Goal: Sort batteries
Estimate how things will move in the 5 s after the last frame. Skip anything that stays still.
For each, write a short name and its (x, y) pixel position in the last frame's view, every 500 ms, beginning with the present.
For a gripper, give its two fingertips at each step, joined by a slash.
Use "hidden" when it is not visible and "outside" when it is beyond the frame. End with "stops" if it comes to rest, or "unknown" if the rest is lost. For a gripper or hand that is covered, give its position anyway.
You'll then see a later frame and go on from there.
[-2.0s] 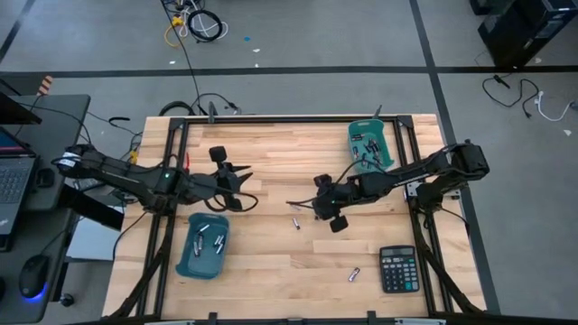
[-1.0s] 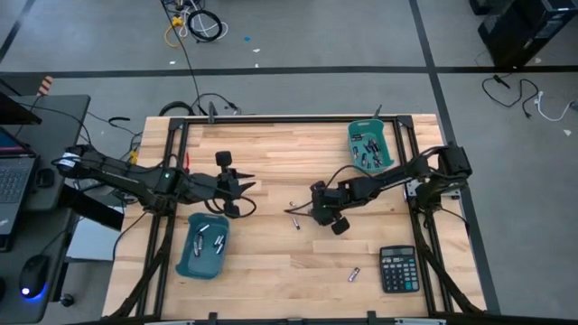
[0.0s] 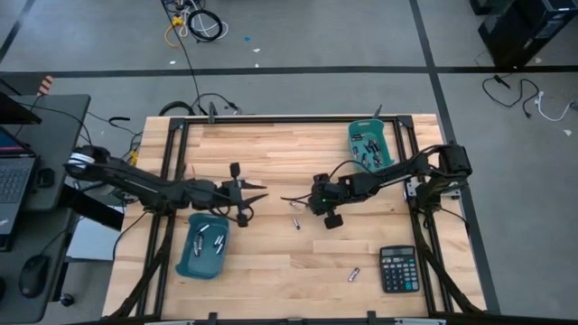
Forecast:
silver battery: (306, 207) (296, 185) (291, 182) (288, 180) (288, 180) (288, 180) (288, 180) hidden hidden hidden hidden
robot's left gripper: (267, 187)/(268, 193) (278, 185)/(279, 191) (285, 182)/(286, 188) (285, 175)/(286, 184) (292, 178)/(293, 187) (293, 178)/(294, 187) (293, 177)/(293, 180) (256, 194)/(257, 197) (221, 234)/(220, 237) (223, 241)/(223, 243) (222, 238)/(222, 242)
robot's right gripper: (315, 205)/(314, 204) (304, 186)/(303, 184) (294, 182)/(293, 181) (292, 180)/(292, 178) (292, 180)/(292, 179) (293, 180)/(293, 179) (291, 181)/(291, 175) (307, 179)/(307, 174) (301, 179)/(301, 174) stops

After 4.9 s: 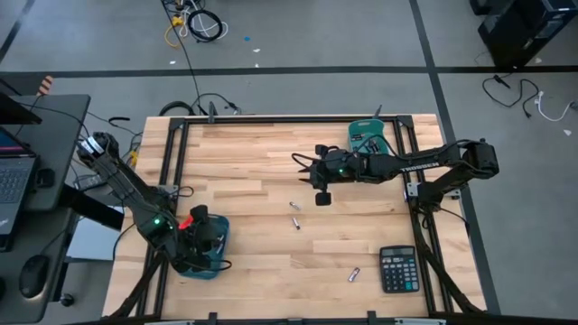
silver battery: (294, 206) (294, 206) (294, 206) (294, 206) (294, 206) (294, 206) (294, 206) (294, 206) (293, 204) (290, 200) (287, 196)
robot's left gripper: (222, 237)/(222, 242) (222, 238)/(222, 242) (222, 237)/(222, 242) (221, 234)/(222, 242) (230, 234)/(230, 243) (244, 202)/(245, 210) (250, 177)/(252, 185) (255, 179)/(256, 187) (260, 182)/(260, 190) (264, 198)/(263, 206) (275, 196)/(275, 204)
robot's right gripper: (299, 179)/(299, 173) (299, 179)/(299, 173) (299, 179)/(299, 173) (299, 179)/(299, 173) (299, 179)/(299, 173) (300, 181)/(301, 176) (297, 192)/(298, 185) (294, 208)/(295, 198) (296, 212)/(297, 202) (299, 205)/(299, 204) (296, 198)/(296, 198)

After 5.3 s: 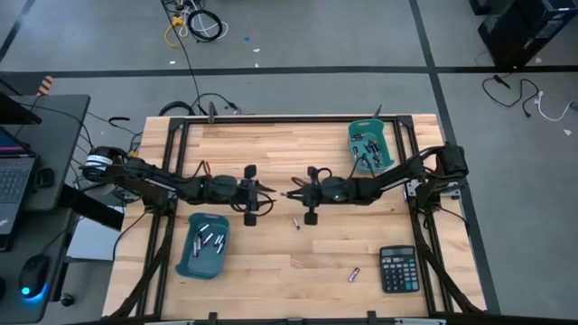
silver battery: (285, 194) (281, 194) (281, 193) (281, 193) (281, 193) (262, 200) hidden hidden hidden (207, 232) (207, 232)
robot's left gripper: (276, 192)/(276, 200) (278, 189)/(278, 198) (279, 188)/(279, 196) (283, 190)/(284, 199) (284, 192)/(284, 193) (262, 198)/(262, 199) (212, 226)/(212, 227) (212, 232)/(212, 234) (214, 225)/(215, 233) (239, 184)/(240, 192) (262, 177)/(261, 185)
robot's right gripper: (288, 196)/(288, 195) (284, 195)/(284, 195) (283, 194)/(283, 193) (283, 193)/(283, 192) (283, 193)/(283, 192) (294, 167)/(296, 159) (295, 160)/(298, 153) (294, 163)/(297, 156) (294, 163)/(297, 156) (315, 158)/(318, 151) (356, 178)/(360, 173)

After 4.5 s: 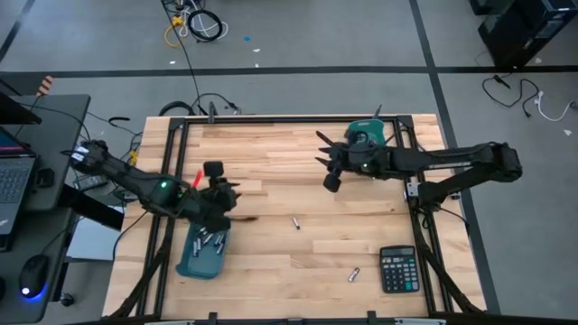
robot's left gripper: (239, 184)/(240, 192) (262, 177)/(261, 185) (267, 169)/(267, 177) (262, 158)/(263, 166) (256, 139)/(258, 146) (246, 124)/(249, 131) (259, 117)/(263, 125) (260, 115)/(263, 123) (259, 110)/(263, 118) (254, 100)/(260, 107) (253, 98)/(259, 105)
robot's right gripper: (315, 158)/(318, 151) (356, 178)/(360, 173) (390, 190)/(396, 186) (392, 201)/(392, 201) (396, 201)/(396, 201) (392, 200)/(392, 200) (340, 215)/(340, 215) (391, 205)/(391, 205) (396, 203)/(396, 203) (383, 203)/(383, 203) (407, 195)/(407, 195)

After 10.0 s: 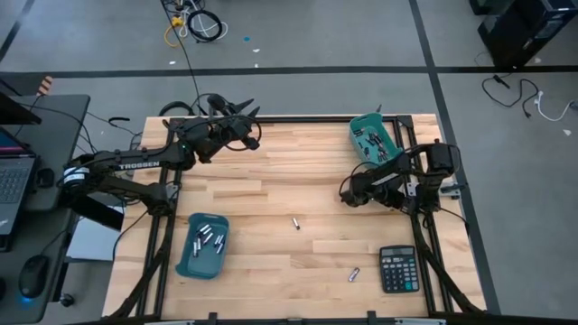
silver battery: hidden hidden hidden hidden hidden hidden (375, 192) (368, 193) (362, 193) hidden hidden
robot's left gripper: (254, 99)/(259, 106) (254, 99)/(259, 106) (253, 99)/(259, 106) (253, 99)/(259, 105) (253, 98)/(259, 105) (253, 98)/(259, 105) (254, 99)/(259, 106) (255, 108)/(260, 115) (248, 130)/(252, 138) (240, 139)/(244, 148) (239, 139)/(244, 147)
robot's right gripper: (405, 203)/(405, 203) (395, 192)/(395, 192) (406, 192)/(406, 192) (399, 195)/(399, 195) (404, 195)/(404, 195) (396, 186)/(396, 186) (374, 183)/(374, 183) (361, 181)/(361, 181) (376, 182)/(379, 179) (356, 184)/(361, 181) (355, 194)/(363, 190)

